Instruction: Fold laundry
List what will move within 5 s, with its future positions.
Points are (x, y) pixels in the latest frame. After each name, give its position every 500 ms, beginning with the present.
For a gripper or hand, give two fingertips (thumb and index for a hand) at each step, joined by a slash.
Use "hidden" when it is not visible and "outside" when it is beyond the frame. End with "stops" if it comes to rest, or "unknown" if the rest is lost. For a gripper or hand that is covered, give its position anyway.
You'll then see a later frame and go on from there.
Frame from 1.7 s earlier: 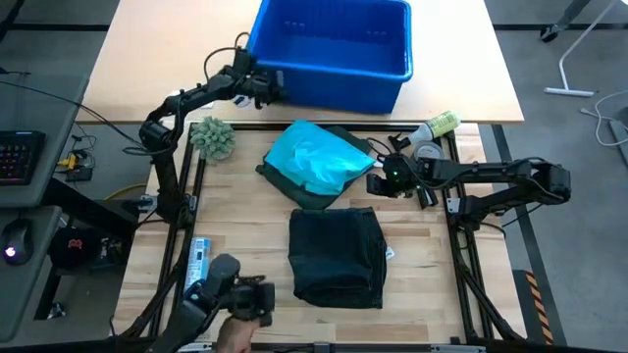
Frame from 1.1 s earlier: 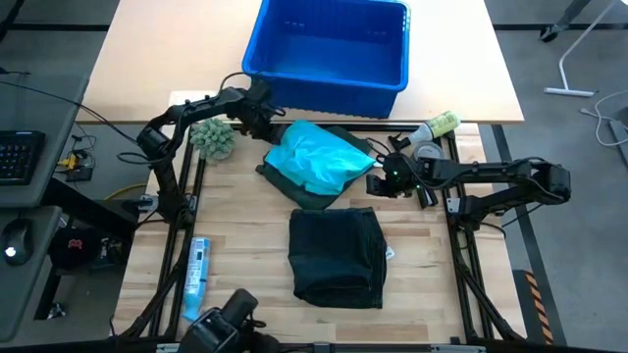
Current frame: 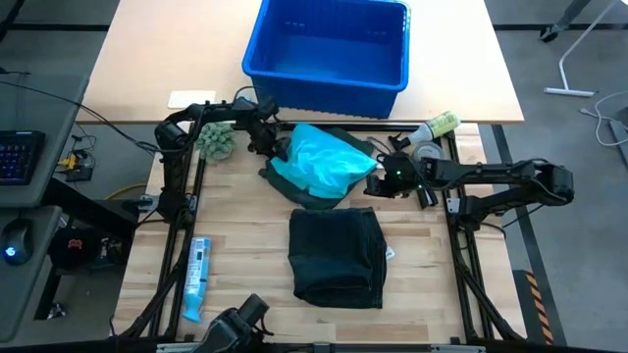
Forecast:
turquoise garment: (321, 161) (322, 162) (323, 163) (322, 163) (322, 162) (323, 162) (327, 163) (332, 159) (335, 148) (339, 152) (342, 202)
dark green garment: (317, 169) (318, 169) (319, 170) (319, 170) (320, 169) (321, 169) (326, 170) (332, 168) (336, 160) (341, 165) (344, 211)
robot's left gripper: (276, 161)/(286, 162) (278, 166)/(287, 168) (278, 166)/(287, 167) (278, 166)/(287, 167) (279, 168)/(288, 170) (282, 170)/(290, 173) (309, 172)/(310, 172) (326, 173)/(326, 173) (330, 163)/(330, 163) (335, 173)/(335, 173) (341, 215)/(341, 215)
robot's right gripper: (364, 193)/(369, 193) (375, 181)/(379, 185) (364, 185)/(368, 188) (355, 182)/(359, 187) (350, 172)/(353, 177) (351, 174)/(355, 179) (345, 176)/(345, 176) (336, 162)/(336, 162) (326, 146)/(326, 146) (324, 148)/(324, 148) (330, 197)/(330, 197)

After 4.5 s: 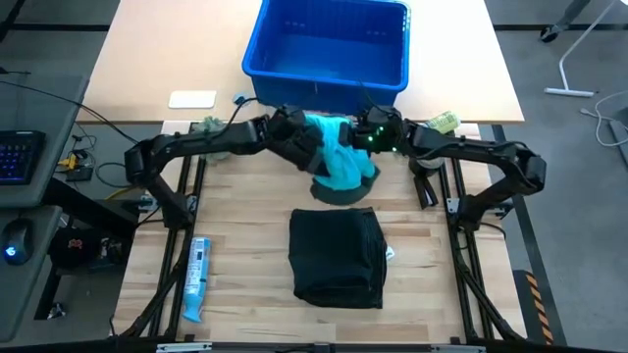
turquoise garment: (339, 152) (342, 202) (339, 227) stops
dark green garment: (341, 165) (344, 211) (341, 226) (342, 234) (339, 239) stops
robot's left gripper: (335, 173)/(335, 173) (341, 215)/(341, 215) (329, 236)/(329, 236) (313, 238)/(313, 238) (306, 235)/(307, 235) (302, 244)/(309, 250) (280, 245)/(288, 252) (259, 205)/(267, 211) (236, 108)/(246, 110) (237, 50)/(246, 51) (245, 58)/(253, 60)
robot's right gripper: (324, 148)/(324, 148) (330, 197)/(330, 197) (339, 222)/(339, 222) (351, 229)/(351, 229) (365, 230)/(365, 230) (372, 240)/(379, 237) (385, 246)/(392, 242) (408, 227)/(416, 222) (397, 158)/(405, 155) (376, 135)/(384, 136) (374, 137)/(382, 138)

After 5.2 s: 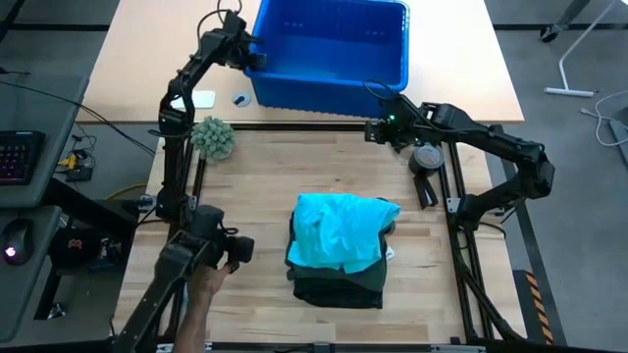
blue plastic bin: (328, 56) (330, 57) (330, 58) (329, 59) (329, 59) (329, 59) (330, 59) (329, 58) (327, 58) (328, 56) (329, 41)
hand on the left: (231, 266)/(220, 256) (226, 274)/(215, 265) (217, 287)/(207, 277) (206, 302)/(196, 290) (206, 300)/(197, 289) (211, 296)/(201, 286) (210, 296)/(200, 286) (211, 296)/(201, 286) (211, 296)/(201, 286) (211, 293)/(201, 283) (207, 309)/(197, 298)
hand on the right: outside outside outside (423, 322)/(439, 314) (423, 304)/(439, 297) (412, 297)/(428, 289) (415, 290)/(432, 282) (442, 291)/(457, 284) (419, 297)/(436, 288) (426, 299)/(439, 290) (437, 316)/(450, 307)
robot's left gripper: (246, 67)/(255, 69) (253, 69)/(256, 69) (255, 67)/(257, 66) (254, 66)/(256, 66) (252, 67)/(254, 67) (252, 66)/(255, 66) (252, 66)/(254, 65) (251, 65)/(253, 65) (250, 65)/(252, 65) (249, 61)/(252, 61) (247, 53)/(250, 53)
robot's right gripper: (375, 137)/(383, 137) (384, 107)/(392, 109) (389, 93)/(397, 94) (398, 76)/(405, 77) (399, 71)/(407, 72) (391, 80)/(399, 80) (396, 74)/(403, 76) (413, 57)/(422, 57) (400, 81)/(409, 84) (398, 90)/(401, 90) (401, 74)/(405, 75)

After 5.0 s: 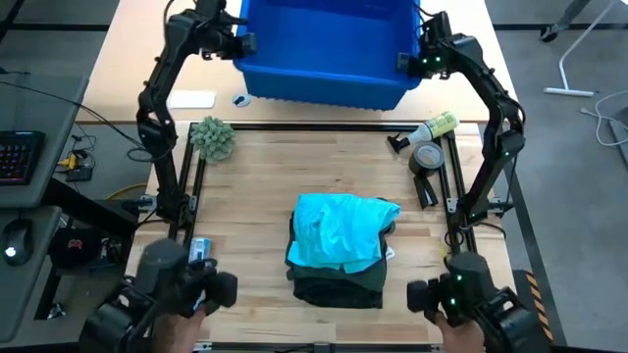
blue plastic bin: (329, 41) (329, 70) (329, 99) (326, 124) (330, 137) (331, 158) (330, 171) (329, 177) (323, 172) (325, 166) (329, 168)
turquoise garment: (339, 231) (339, 231) (339, 231) (339, 231) (339, 235) (341, 262) (341, 278) stops
dark green garment: (338, 243) (338, 243) (338, 243) (338, 243) (338, 247) (339, 275) (337, 292) stops
folded dark jeans: (338, 258) (338, 258) (338, 258) (338, 258) (338, 261) (339, 286) (337, 300) stops
robot's left gripper: (247, 53)/(250, 53) (244, 86)/(247, 87) (249, 128)/(253, 129) (247, 174)/(249, 174) (246, 183)/(249, 183) (244, 205)/(247, 206) (240, 218)/(243, 218) (238, 225)/(240, 226) (233, 210)/(241, 211) (234, 197)/(243, 199) (230, 188)/(238, 189)
robot's right gripper: (401, 74)/(405, 75) (401, 115)/(406, 115) (408, 143)/(412, 143) (407, 153)/(410, 153) (411, 184)/(415, 184) (416, 202)/(420, 202) (416, 216)/(420, 215) (416, 221)/(420, 221) (413, 211)/(421, 212) (410, 207)/(421, 208) (416, 205)/(427, 205)

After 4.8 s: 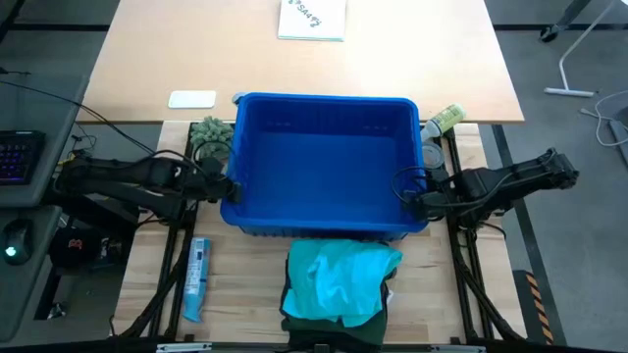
robot's left gripper: (232, 190)/(241, 191) (220, 173)/(228, 173) (215, 169)/(224, 170) (213, 169)/(222, 170) (236, 192)/(240, 193) (251, 243)/(251, 243) (238, 264)/(238, 264) (242, 239)/(242, 239) (237, 230)/(237, 230) (226, 252)/(227, 252) (225, 293)/(230, 296)
robot's right gripper: (415, 205)/(426, 205) (427, 201)/(438, 201) (422, 190)/(431, 193) (421, 185)/(430, 189) (422, 175)/(431, 180) (422, 175)/(431, 179) (422, 174)/(432, 179) (422, 174)/(431, 178) (420, 175)/(430, 177) (422, 192)/(432, 191) (428, 270)/(436, 264)

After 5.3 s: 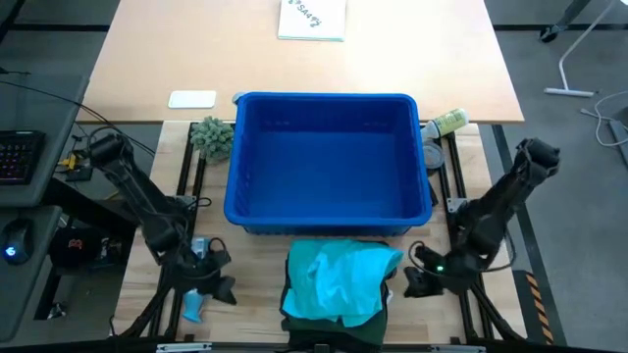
robot's left gripper: (228, 302)/(235, 305) (247, 286)/(255, 286) (282, 299)/(290, 297) (293, 294)/(301, 290) (293, 294)/(301, 290) (293, 298)/(301, 295) (295, 294)/(304, 290) (296, 290)/(305, 286) (300, 287)/(307, 284) (328, 288)/(328, 288) (343, 288)/(343, 288)
robot's right gripper: (406, 296)/(414, 296) (400, 277)/(409, 279) (409, 269)/(417, 268) (407, 266)/(414, 266) (405, 300)/(413, 299) (395, 317)/(401, 317) (387, 294)/(393, 295) (379, 294)/(386, 295) (367, 295)/(372, 297) (363, 301)/(364, 301) (349, 297)/(349, 297)

